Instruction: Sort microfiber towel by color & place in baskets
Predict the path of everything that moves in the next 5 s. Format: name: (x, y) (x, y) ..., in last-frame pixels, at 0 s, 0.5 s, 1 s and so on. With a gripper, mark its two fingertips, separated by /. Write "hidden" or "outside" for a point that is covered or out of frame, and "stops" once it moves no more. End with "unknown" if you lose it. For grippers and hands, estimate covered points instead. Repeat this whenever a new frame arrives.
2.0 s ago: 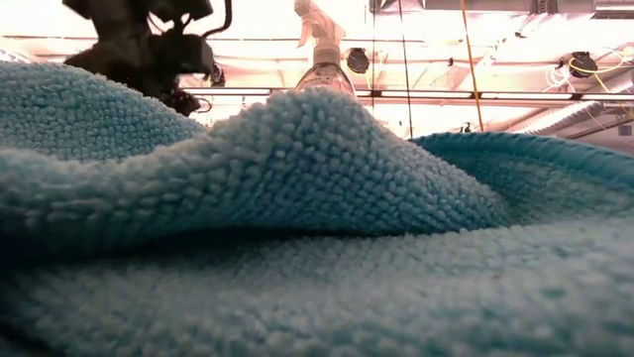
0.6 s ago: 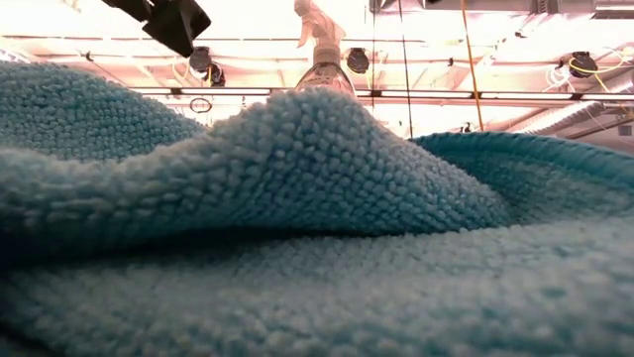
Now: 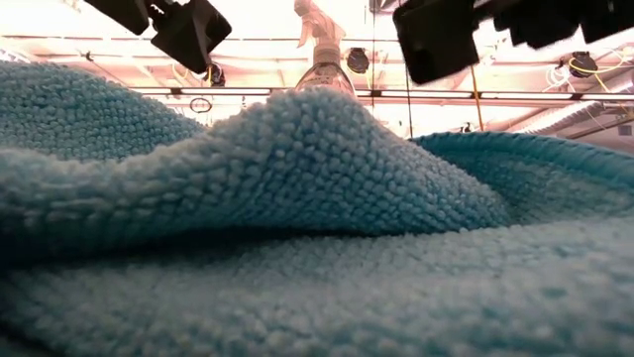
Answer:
blue microfiber towel: (307, 218) (308, 220) (307, 226) (299, 222) (284, 143) (269, 64) (264, 57) (258, 50) (246, 28) (227, 10) (214, 26)
left gripper: (140, 34)/(201, 72) (149, 41)/(190, 67) (153, 43)/(179, 60) (145, 34)/(173, 52) outside outside outside outside outside outside outside
right gripper: (418, 82)/(589, 42) (411, 124)/(578, 129) (407, 170)/(542, 207) (408, 218)/(458, 248) outside outside outside outside outside outside outside

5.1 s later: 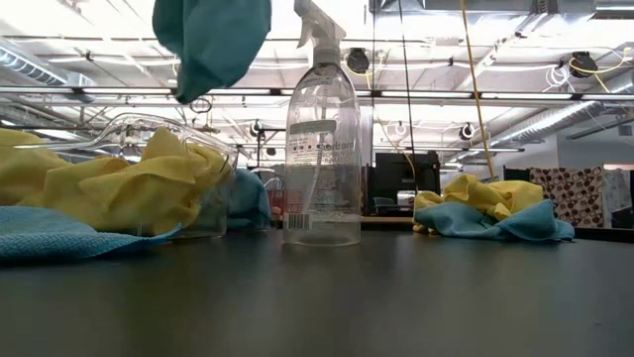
blue microfiber towel: (212, 30) (201, 65) (200, 102) (210, 122) (201, 84) (178, 15) (207, 17) (227, 12) (230, 9) (149, 7) (176, 17)
left gripper: outside (196, 52)/(202, 56) (201, 78)/(207, 81) (210, 104)/(216, 107) outside outside outside outside outside outside outside

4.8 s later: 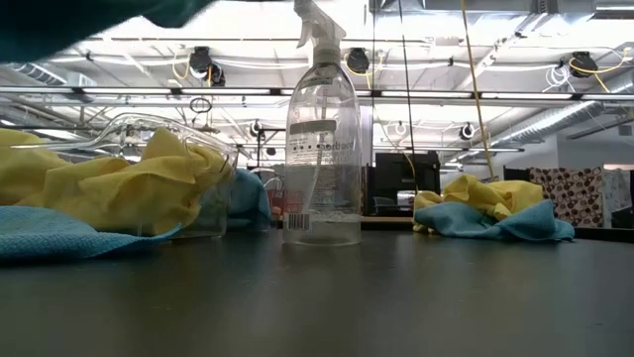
blue microfiber towel: (69, 5) (336, 36) (495, 55) hidden (504, 13) (550, 12) (445, 10) (416, 3) hidden (251, 28) (246, 83)

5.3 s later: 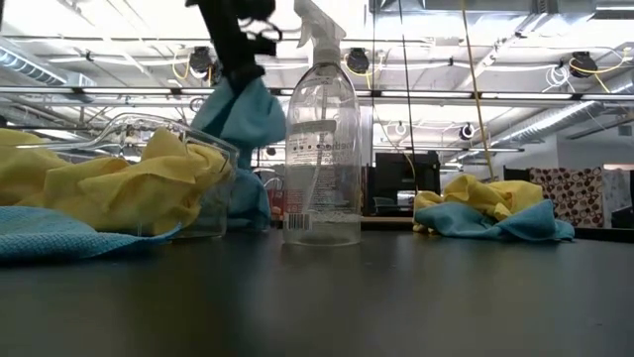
blue microfiber towel: (240, 123) (236, 159) (229, 177) (226, 184) stops
left gripper: (234, 95)/(239, 98) (223, 139)/(228, 142) (211, 171)/(217, 174) (204, 184)/(215, 187) (201, 158)/(214, 163) (195, 116)/(204, 121) (173, 77)/(183, 82) (137, 39)/(157, 46) (84, 20)/(120, 30) (17, 19)/(79, 32) outside

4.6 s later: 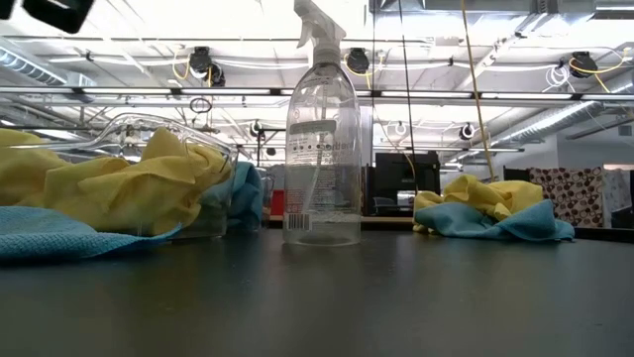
yellow microfiber towel: hidden hidden hidden hidden (20, 94) (68, 107) (115, 119) (152, 133) (143, 153) (134, 158) (135, 157)
left gripper: (4, 19)/(71, 33) outside outside outside outside outside outside (145, 111)/(152, 112) (128, 164)/(136, 165) (113, 179)/(126, 181) (110, 168)/(132, 171)

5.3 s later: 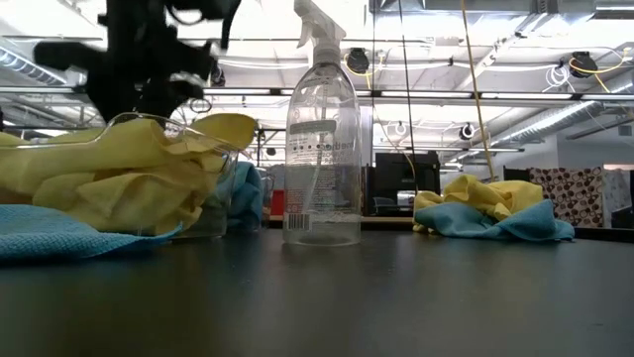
blue microfiber towel: (52, 236) (52, 236) (52, 236) (52, 236) (52, 236) (52, 236) (46, 230) (99, 159) (162, 84) (286, 47) (331, 30)
left gripper: (120, 144)/(146, 149) (134, 94)/(157, 100) (72, 26)/(92, 44) outside outside outside outside outside outside outside outside

